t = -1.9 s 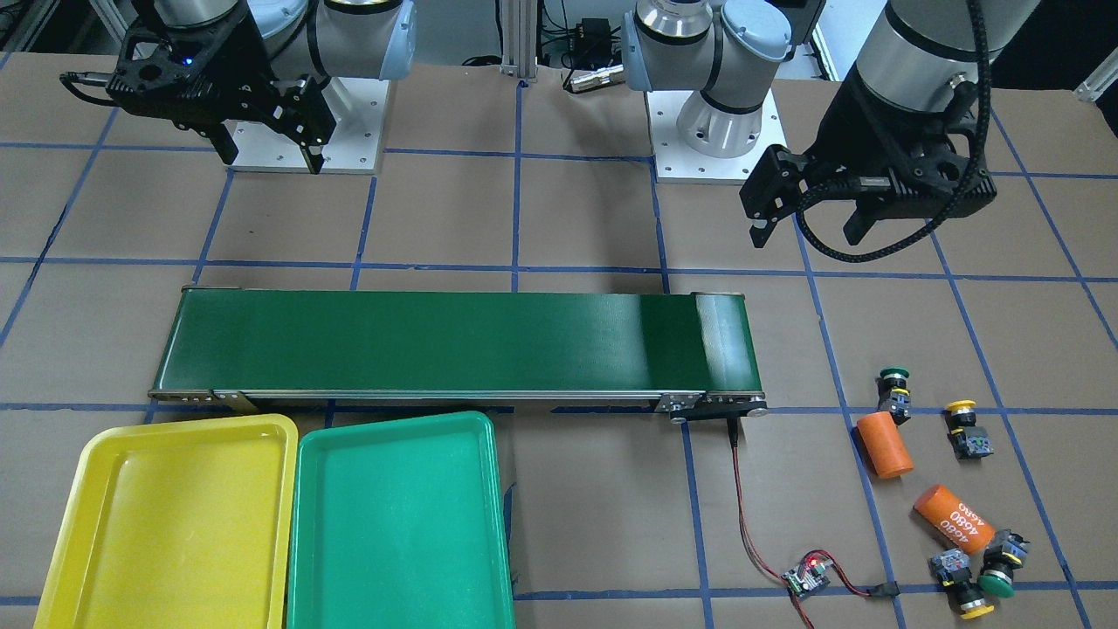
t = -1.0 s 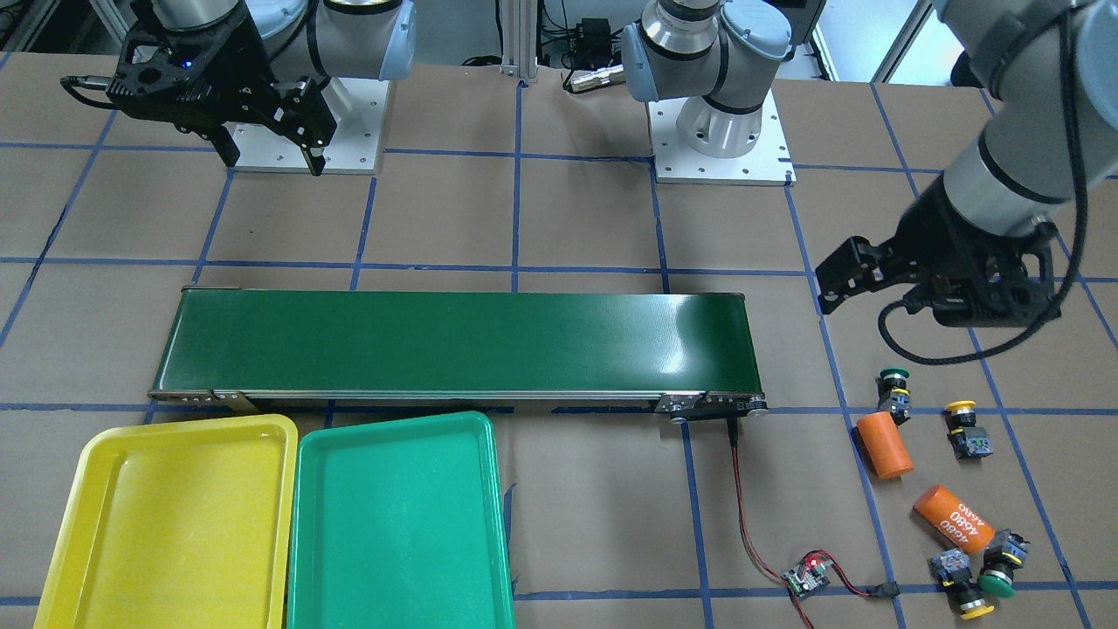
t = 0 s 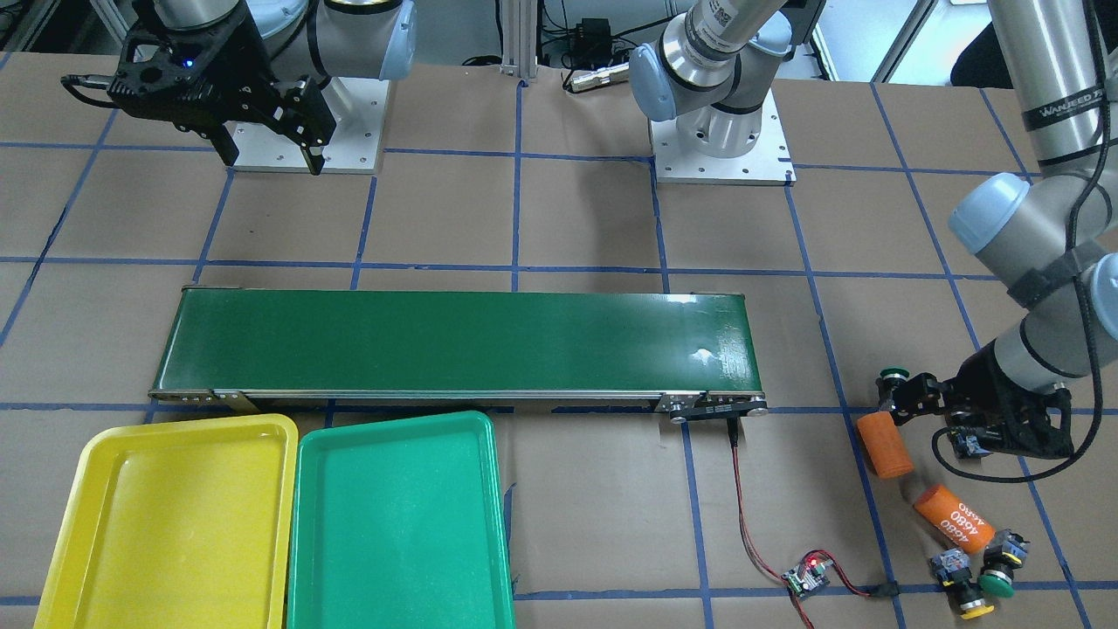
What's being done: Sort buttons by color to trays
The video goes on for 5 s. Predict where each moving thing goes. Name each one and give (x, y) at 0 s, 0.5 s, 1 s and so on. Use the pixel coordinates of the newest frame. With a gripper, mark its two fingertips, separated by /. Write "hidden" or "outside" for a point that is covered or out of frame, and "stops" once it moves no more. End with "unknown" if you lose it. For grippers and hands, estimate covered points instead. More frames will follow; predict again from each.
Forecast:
plain orange cylinder: (884, 446) (887, 448) (890, 451) (858, 424) (796, 371) (720, 334) (694, 327) (681, 328) (666, 329) (651, 330) (637, 331)
robot's left gripper: (957, 434)/(893, 425) (929, 448)/(870, 444) (903, 448)/(868, 447) (862, 424)/(829, 410) (777, 360)/(756, 333) (717, 348)/(708, 318) (705, 343)/(695, 311) (711, 351)/(690, 295) (803, 384)/(757, 329) (963, 439)/(893, 395) (999, 480)/(929, 461)
robot's right gripper: (315, 174)/(237, 164) (315, 174)/(236, 165) (313, 174)/(234, 166) (307, 178)/(228, 170) (300, 179)/(220, 172) (297, 180)/(217, 173) stops

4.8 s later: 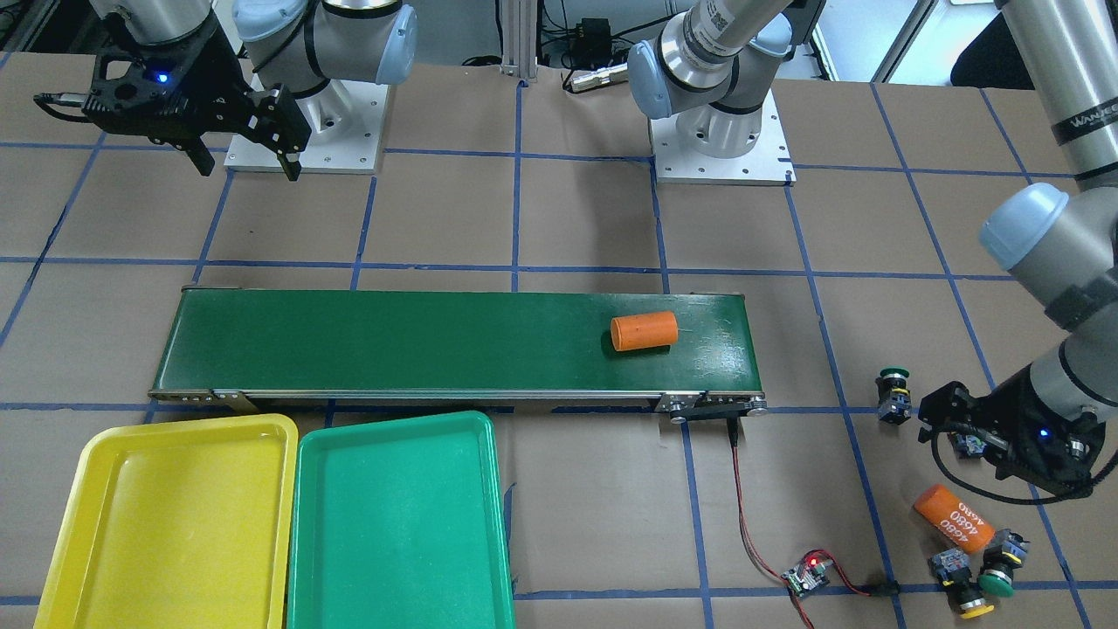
plain orange cylinder: (643, 330) (630, 331) (617, 332) (600, 332) (583, 332) (568, 332) (552, 332) (536, 332) (521, 332) (505, 332) (489, 332)
orange cylinder marked 4680: (954, 517) (954, 517) (953, 517) (949, 515) (944, 514) (878, 463) (805, 407) (731, 350) (704, 343) (683, 342) (665, 340)
robot's left gripper: (993, 469)/(922, 435) (1016, 493)/(950, 492) (997, 495)/(956, 530) (963, 501)/(932, 541) (944, 512)/(927, 532) (911, 440)/(884, 448) (834, 386)/(801, 372) (742, 356)/(718, 327) (691, 341)/(682, 310) (687, 353)/(678, 319) (717, 367)/(698, 312)
robot's right gripper: (292, 179)/(212, 173) (292, 178)/(211, 172) (294, 178)/(214, 173) (294, 179)/(214, 173) (295, 179)/(215, 174) (295, 180)/(215, 174) (296, 179)/(217, 174) (303, 174)/(224, 169) (320, 161)/(241, 157) (326, 160)/(246, 158) (315, 161)/(235, 156)

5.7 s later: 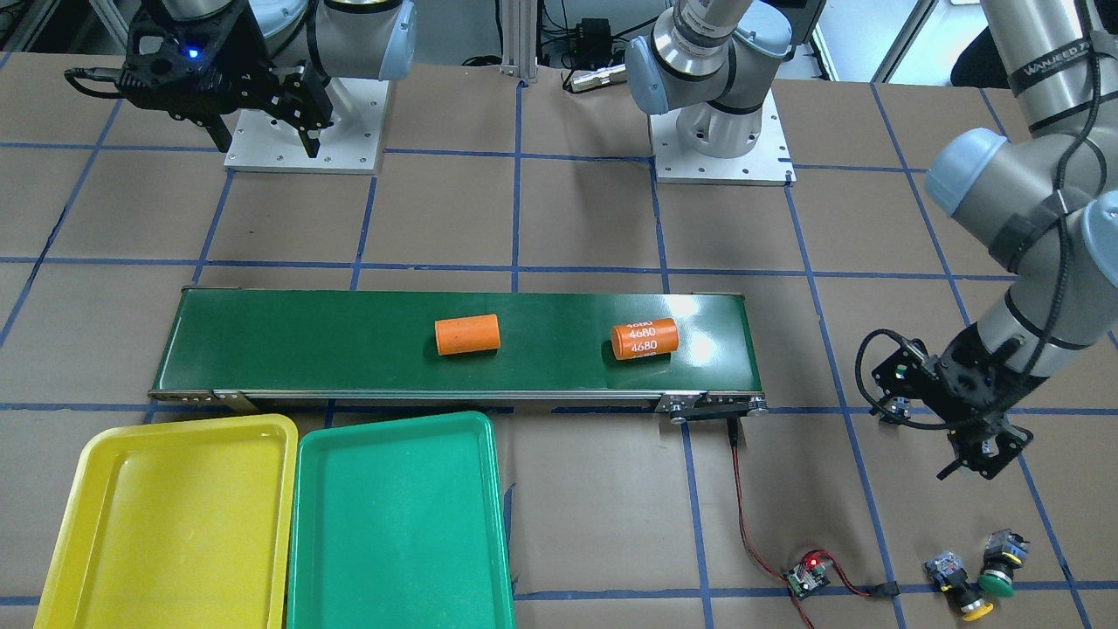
plain orange cylinder: (466, 334) (451, 334) (435, 334) (419, 334) (403, 334) (387, 334) (370, 334) (353, 334) (337, 334) (320, 333) (304, 332)
orange cylinder marked 4680: (645, 339) (629, 339) (613, 339) (598, 339) (582, 339) (567, 339) (551, 337) (535, 337) (519, 337) (503, 337) (487, 337)
green push button: (893, 395) (893, 395) (893, 395) (893, 395) (894, 389) (887, 380) (782, 354) (713, 338) (662, 327) (646, 327) (630, 327)
robot's left gripper: (934, 470)/(873, 412) (960, 457)/(897, 423) (926, 429)/(869, 418) (907, 403)/(852, 396) (898, 398)/(876, 396) (885, 382)/(863, 380) (766, 345)/(744, 344) (690, 329)/(669, 329) (676, 326)/(647, 326) (727, 326)/(666, 329) (889, 366)/(831, 378)
robot's right gripper: (311, 155)/(230, 149) (312, 157)/(231, 151) (311, 157)/(230, 151) (305, 158)/(224, 150) (296, 168)/(213, 159) (294, 171)/(210, 163) (300, 161)/(215, 153) (302, 152)/(219, 145) (306, 142)/(224, 135) (321, 142)/(240, 138) (324, 141)/(245, 138)

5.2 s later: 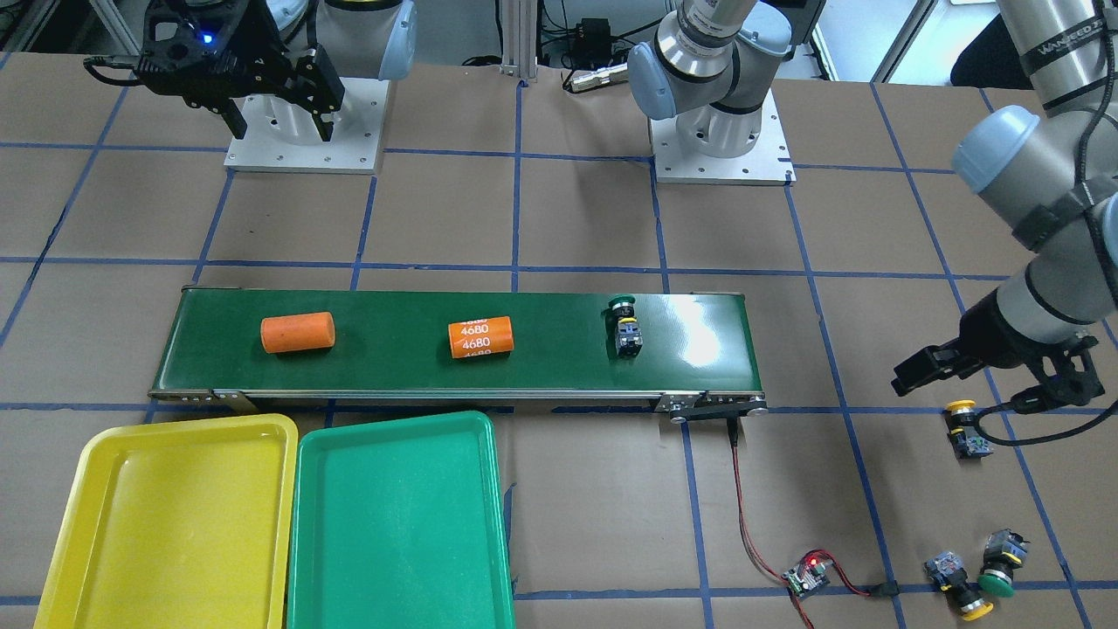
plain orange cylinder: (297, 332) (281, 332) (264, 332) (247, 332) (229, 332) (213, 332) (196, 332) (179, 333) (148, 348) (109, 372) (79, 382)
orange cylinder marked 4680: (480, 337) (464, 337) (448, 337) (431, 337) (415, 337) (398, 337) (381, 337) (366, 337) (351, 337) (335, 336) (321, 335)
green push button: (624, 327) (608, 327) (593, 327) (578, 326) (563, 325) (546, 325) (530, 325) (515, 325) (501, 325) (487, 325) (473, 325)
yellow push button: (966, 430) (966, 430) (966, 429) (962, 425) (940, 414) (830, 374) (720, 334) (687, 331) (664, 330) (649, 329) (634, 328)
robot's left gripper: (944, 375)/(888, 390) (1010, 388)/(955, 402) (1013, 423)/(957, 431) (991, 431)/(943, 434) (960, 419)/(935, 419) (856, 362)/(830, 364) (730, 333)/(704, 337) (690, 327)/(663, 331) (739, 340)/(680, 348) (898, 421)/(827, 423) (976, 520)/(916, 540)
robot's right gripper: (324, 140)/(245, 137) (324, 140)/(245, 136) (325, 140)/(246, 137) (326, 141)/(247, 137) (326, 152)/(248, 148) (332, 173)/(256, 169) (350, 199)/(275, 197) (391, 237)/(318, 233) (425, 264)/(355, 258) (455, 283)/(387, 278) (472, 298)/(406, 294)

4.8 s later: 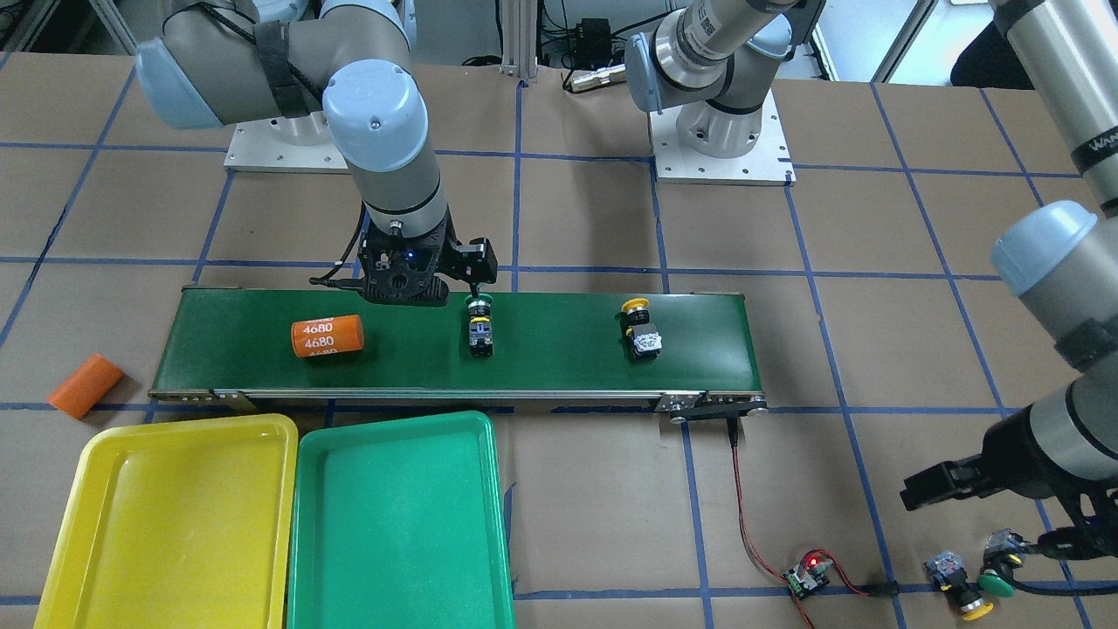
plain orange cylinder: (86, 386) (69, 376) (53, 366) (37, 357) stops
orange cylinder marked 4680: (327, 335) (314, 335) (298, 335) (280, 335) (264, 335) (248, 335) (233, 335) (216, 335) (200, 335) (172, 342) (132, 356)
green push button: (479, 325) (466, 325) (453, 326) (440, 327) (421, 377) (401, 428) (381, 480) (359, 494) (352, 500) stops
yellow push button: (639, 328) (628, 328) (614, 328) (598, 328) (583, 328) (569, 327) (554, 327) (539, 327) (524, 327) (509, 327) (494, 327)
yellow push button: (961, 585) (961, 585) (961, 585) (961, 585) (911, 520) (860, 455) (810, 389) (724, 352) (696, 344) (676, 341) (662, 341)
robot's left gripper: (967, 485)/(900, 495) (978, 558)/(926, 586) (986, 564)/(943, 600) (979, 559)/(938, 594) (956, 563)/(934, 581) (913, 506)/(889, 519) (814, 383)/(785, 389) (727, 343)/(697, 344) (702, 340)/(674, 340) (709, 327)/(658, 328) (794, 340)/(729, 344)
robot's right gripper: (469, 293)/(402, 289) (474, 303)/(409, 299) (474, 312)/(413, 308) (461, 322)/(425, 319) (439, 340)/(416, 338) (418, 399)/(393, 398) (402, 466)/(378, 465) (377, 483)/(352, 482) (359, 485)/(332, 486) (375, 473)/(306, 476) (375, 389)/(300, 389)

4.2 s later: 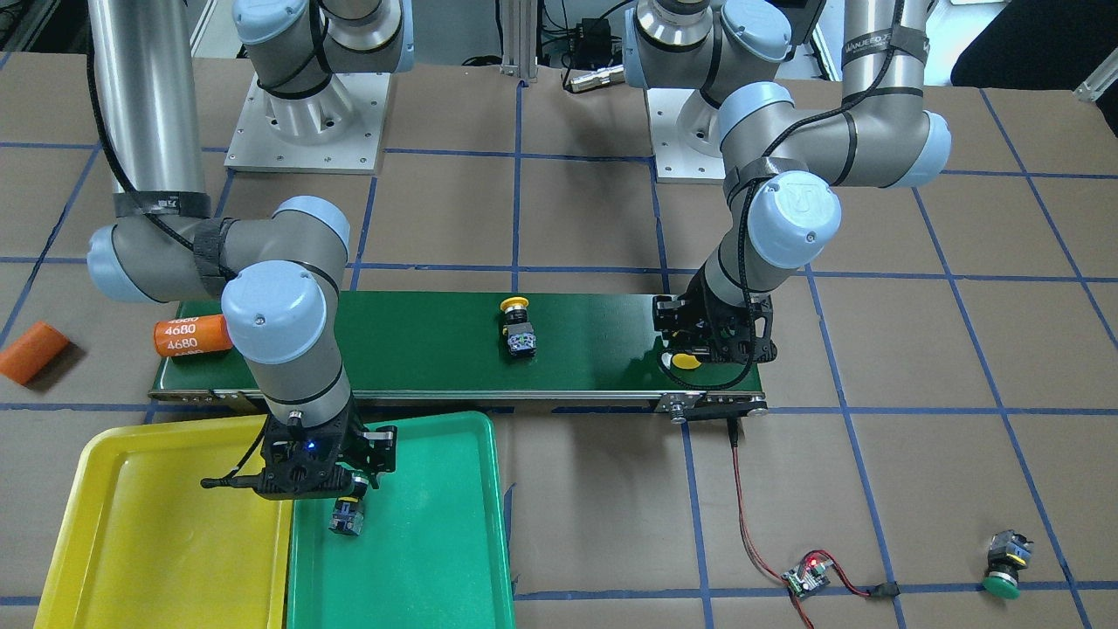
orange cylinder marked 4680: (192, 335) (153, 349) (113, 362) (83, 373) stops
yellow push button: (517, 327) (502, 327) (486, 327) (472, 327) (459, 327) (444, 327) (413, 335) (334, 369) (255, 403) (200, 433) (167, 461)
yellow push button: (683, 341) (669, 341) (655, 341) (641, 341) (628, 341) (615, 340) (600, 339) (582, 339) (564, 339) (548, 339) (534, 339)
green push button: (1006, 564) (1006, 564) (1006, 564) (1006, 564) (1006, 564) (1006, 564) (981, 545) (881, 468) (781, 391) (722, 351) (698, 345)
robot's left gripper: (699, 333)/(666, 333) (726, 326)/(664, 327) (892, 384)/(823, 387) (1026, 488)/(953, 475) (1071, 551)/(998, 524) (1051, 574)/(985, 544) (991, 542)/(968, 531) (890, 450)/(868, 444) (770, 365)/(747, 365) (719, 324)/(698, 326) (699, 332)/(671, 332)
robot's right gripper: (368, 482)/(319, 484) (375, 448)/(300, 450) (387, 339)/(313, 337) (434, 312)/(365, 310) (458, 322)/(392, 322) (469, 327)/(405, 328) (454, 336)/(414, 336) (420, 352)/(389, 351) (300, 398)/(265, 398) (200, 450)/(164, 453) (157, 474)/(121, 478)

